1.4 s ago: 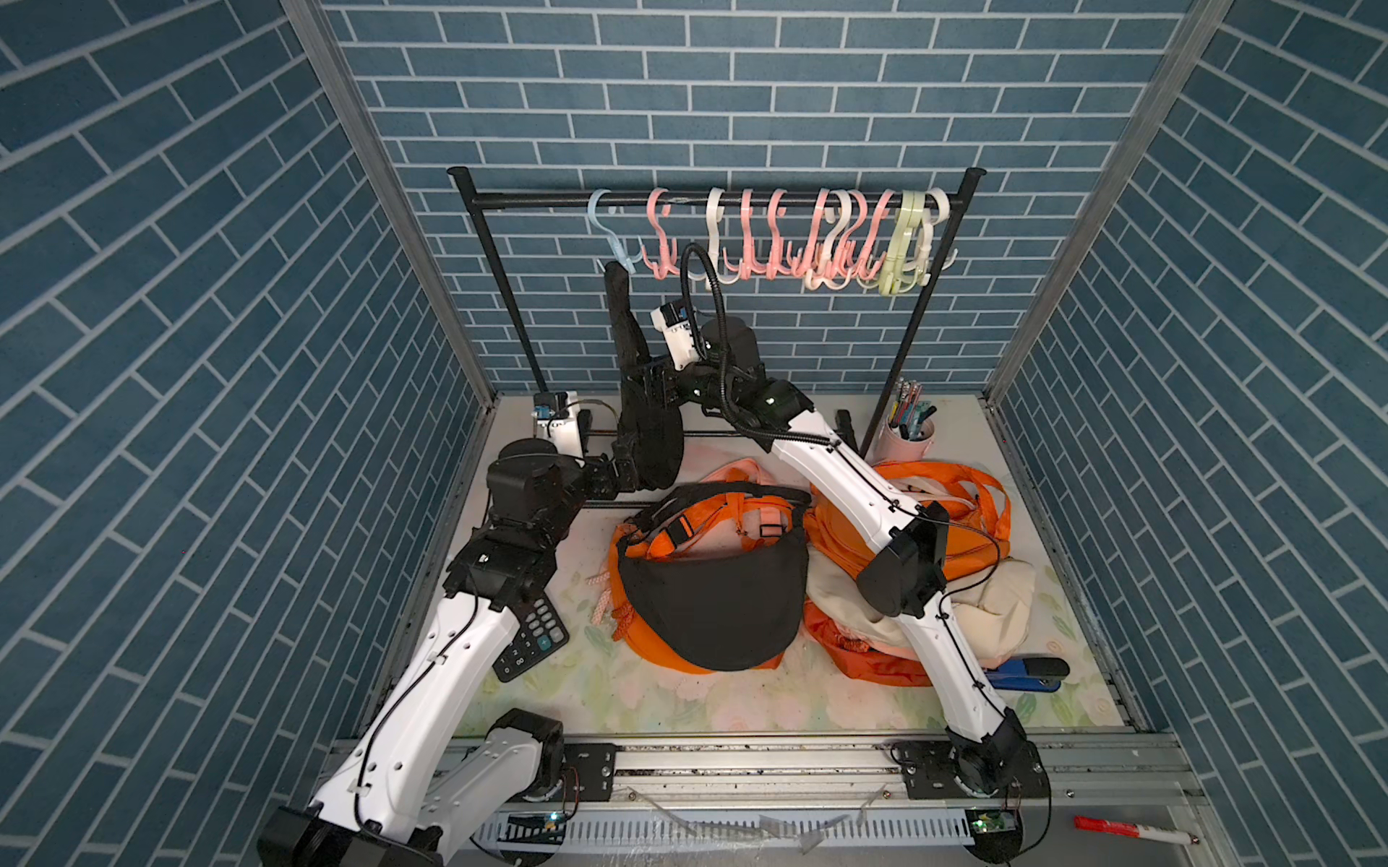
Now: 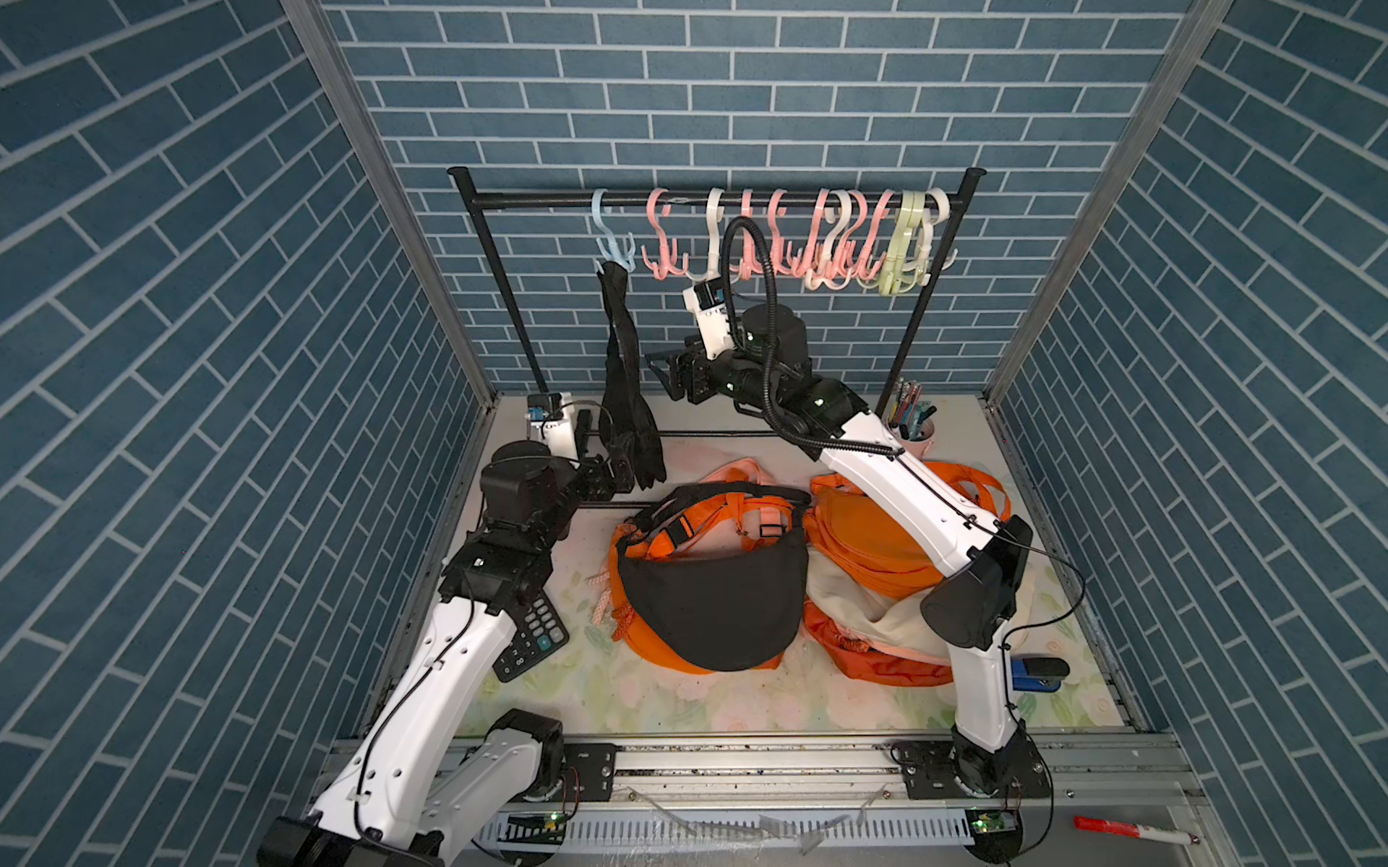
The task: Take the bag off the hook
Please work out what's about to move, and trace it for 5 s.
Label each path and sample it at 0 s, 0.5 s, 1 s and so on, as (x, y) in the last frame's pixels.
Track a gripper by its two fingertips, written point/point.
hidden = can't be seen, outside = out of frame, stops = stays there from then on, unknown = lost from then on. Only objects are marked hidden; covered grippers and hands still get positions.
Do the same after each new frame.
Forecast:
black sling bag: (627, 397) (631, 392) (636, 387) (644, 384) (665, 384) (686, 384) stops
light blue hook: (612, 232) (611, 231) (610, 230) (612, 230) (625, 231) (638, 231) stops
robot's left gripper: (570, 437)/(630, 436) (568, 437)/(629, 436) (568, 437)/(629, 437) (573, 439)/(633, 438) (582, 421)/(640, 418) (582, 368)/(641, 373) (609, 362)/(658, 374) (611, 339)/(657, 351) (590, 288)/(641, 307) (615, 274)/(646, 288) (635, 288)/(636, 289)
robot's right gripper: (644, 360)/(680, 344) (611, 380)/(645, 365) (623, 370)/(656, 359) (674, 368)/(675, 368) (714, 342)/(715, 342) (737, 343)/(738, 343) stops

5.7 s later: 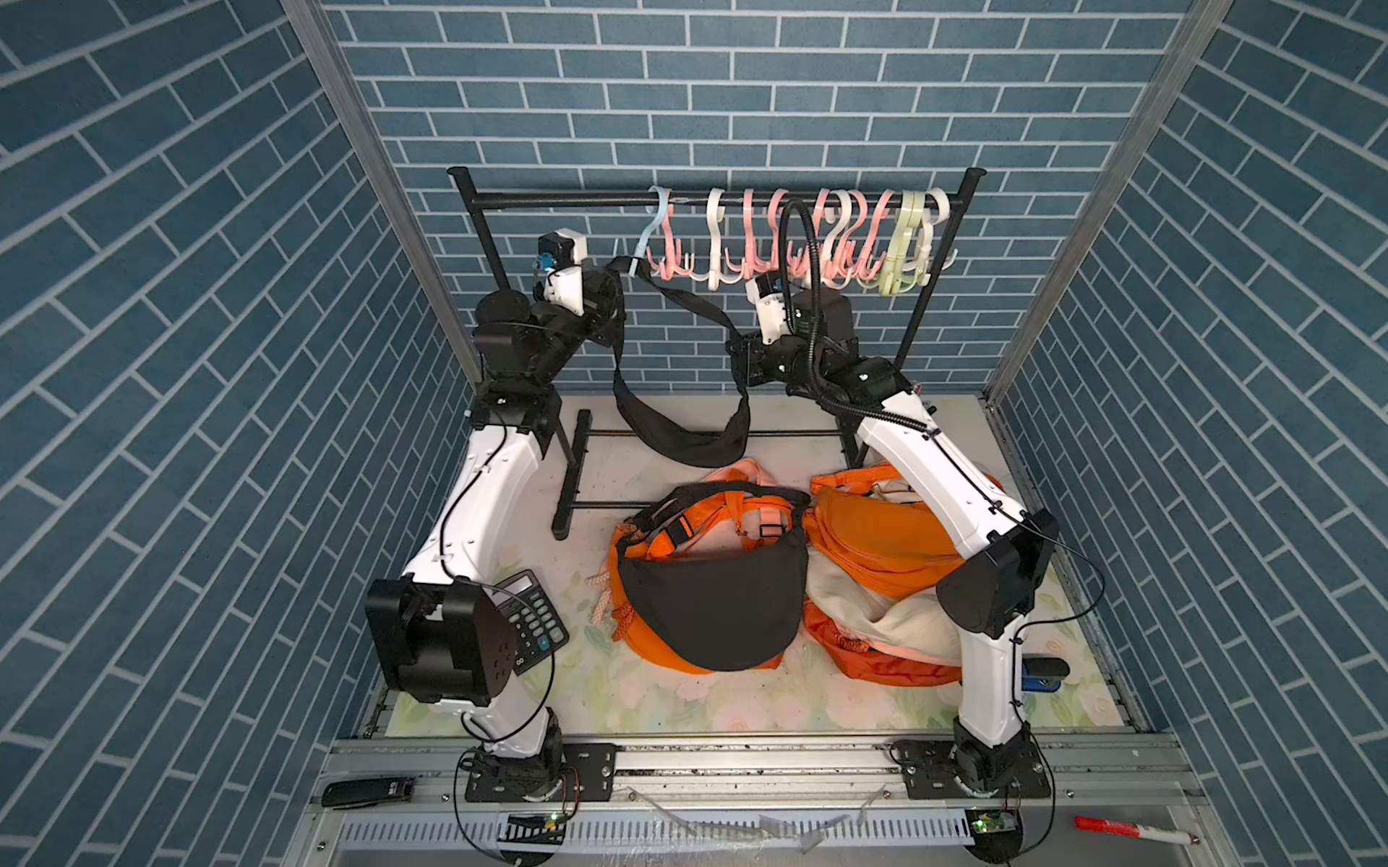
black sling bag: (681, 381) (671, 383) (680, 391) (692, 382) (698, 376) (713, 376) (707, 358) (666, 343) (669, 354) (675, 398) (685, 454)
robot's left gripper: (613, 266)/(615, 267) (601, 253)/(603, 254) (620, 291)/(621, 292) (639, 281)/(641, 281) (641, 280)/(643, 280) (643, 309)/(645, 310) (629, 289)/(630, 289) (615, 265)/(616, 266) (585, 253)/(587, 254) (575, 301)/(578, 302) (565, 345)/(568, 347)
robot's right gripper: (725, 346)/(725, 346) (718, 342)/(718, 342) (726, 349)/(726, 348) (733, 320)/(733, 320) (736, 303)/(736, 302) (735, 285)/(736, 285) (731, 263)/(731, 263) (709, 277)/(710, 277) (725, 302)/(725, 302) (757, 346)/(757, 345) (779, 385)/(780, 384)

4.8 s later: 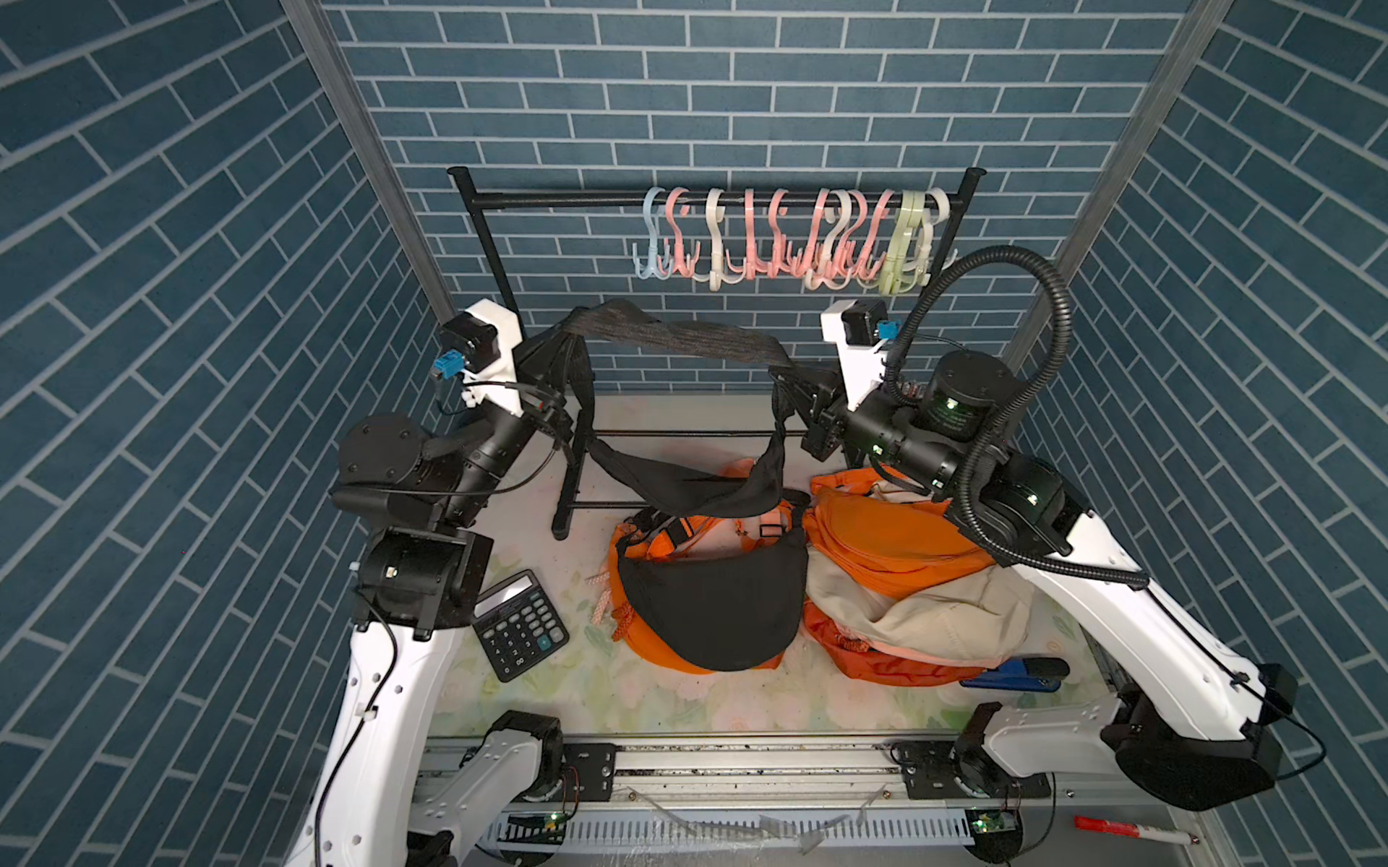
black sling bag: (683, 423) (688, 500) (687, 547) (696, 570) (711, 574) (720, 569) (718, 566) stops
robot's left gripper: (569, 322)/(572, 323) (563, 384)/(566, 385) (553, 441)/(555, 443) (575, 437)/(576, 439) (638, 441)/(639, 441) (639, 430)/(640, 430) (640, 427)/(642, 427) (634, 428)/(636, 428) (660, 419)/(661, 419) (681, 408)/(683, 409) (675, 415)/(694, 419)
robot's right gripper: (774, 366)/(774, 366) (779, 417)/(779, 416) (774, 484)/(775, 483) (780, 492)/(781, 491) (810, 475)/(810, 475) (795, 471)/(796, 471) (787, 475)/(788, 475) (770, 487)/(771, 486) (792, 474)/(792, 474) (801, 467)/(802, 467) (812, 476)/(814, 476)

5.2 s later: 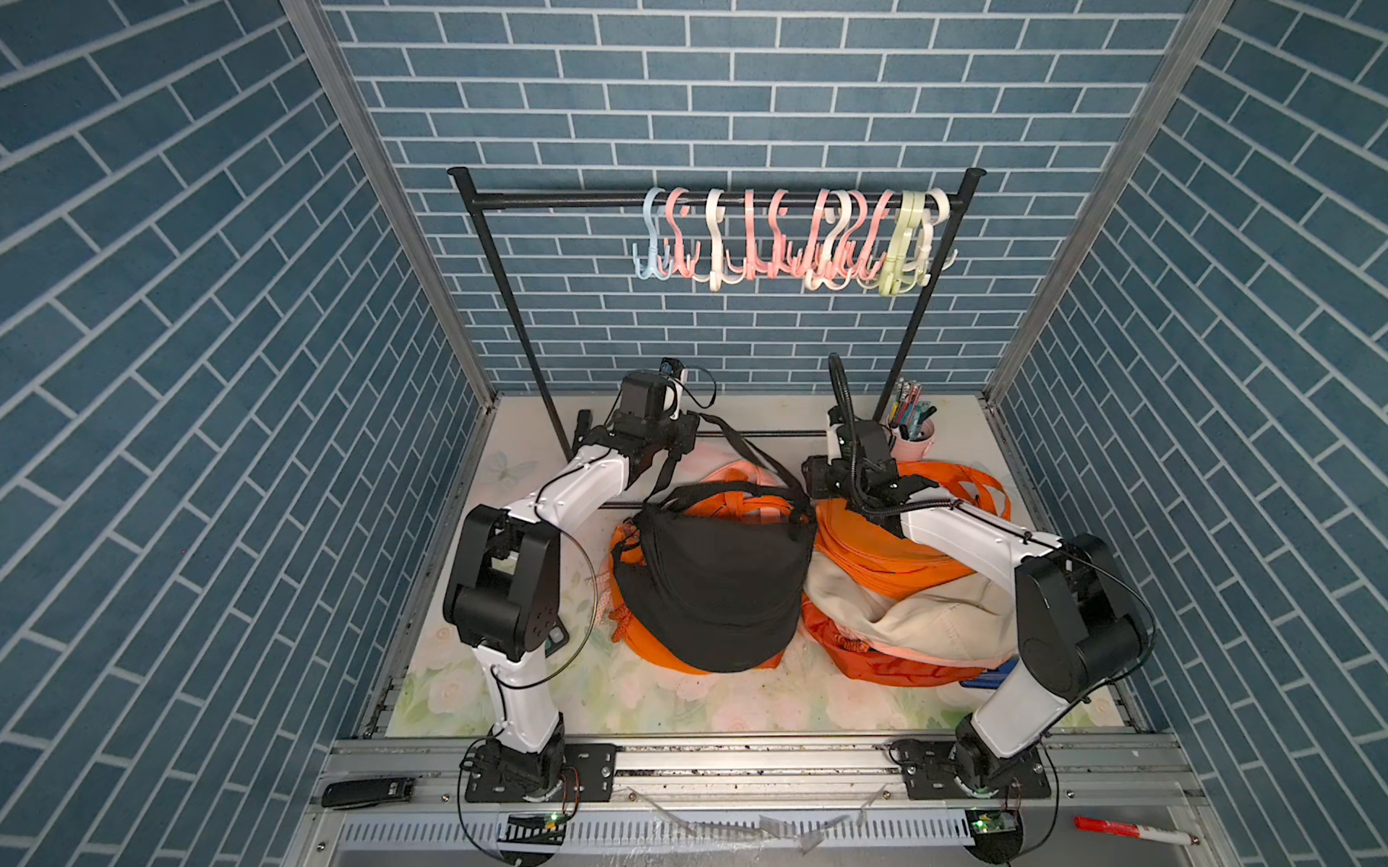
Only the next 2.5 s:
robot's left gripper: (672, 413)/(698, 420) (670, 427)/(706, 437) (599, 451)/(654, 462) (553, 504)/(608, 508) (543, 501)/(594, 503) (551, 509)/(603, 513)
robot's right gripper: (803, 467)/(826, 466) (808, 452)/(841, 450) (872, 463)/(921, 463) (935, 527)/(988, 536) (940, 516)/(990, 528) (935, 504)/(989, 515)

